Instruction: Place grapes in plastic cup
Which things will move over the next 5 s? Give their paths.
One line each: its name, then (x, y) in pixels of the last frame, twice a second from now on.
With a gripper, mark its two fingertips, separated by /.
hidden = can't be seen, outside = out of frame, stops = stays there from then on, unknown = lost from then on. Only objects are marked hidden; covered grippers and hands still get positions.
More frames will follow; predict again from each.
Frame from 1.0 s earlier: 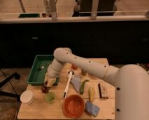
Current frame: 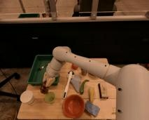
bunch of dark red grapes: (44, 88) (42, 89) (41, 90) (43, 91) (45, 93) (47, 93) (47, 94) (48, 95) (50, 95) stops
robot's right gripper: (45, 85)/(45, 84) (43, 85)/(43, 84) (43, 85)/(42, 84) (44, 87)/(43, 86) (46, 88)/(45, 87) (48, 89)/(47, 88) (48, 90)/(47, 89) (49, 91)/(48, 90) (50, 91)/(49, 90) (50, 91)/(49, 90) (53, 94)/(46, 88)

